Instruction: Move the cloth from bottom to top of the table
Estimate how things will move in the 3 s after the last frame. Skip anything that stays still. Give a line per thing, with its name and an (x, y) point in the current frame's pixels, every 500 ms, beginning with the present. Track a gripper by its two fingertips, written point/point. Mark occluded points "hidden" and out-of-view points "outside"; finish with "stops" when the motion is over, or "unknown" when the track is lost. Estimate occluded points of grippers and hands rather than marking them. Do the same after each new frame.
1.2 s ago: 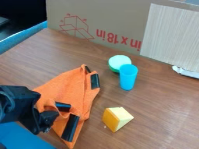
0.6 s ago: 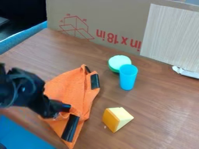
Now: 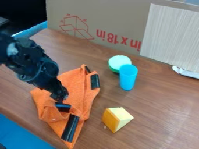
orange cloth with black tape: (68, 101) (68, 101) (68, 102) (70, 98) (74, 85) (77, 74) (78, 65)
black robot gripper: (61, 101)/(43, 88) (60, 101)/(42, 89) (59, 105)/(42, 93) (62, 102)/(45, 91) (68, 90)/(50, 80) (72, 79)/(54, 70) (76, 70)/(56, 62)

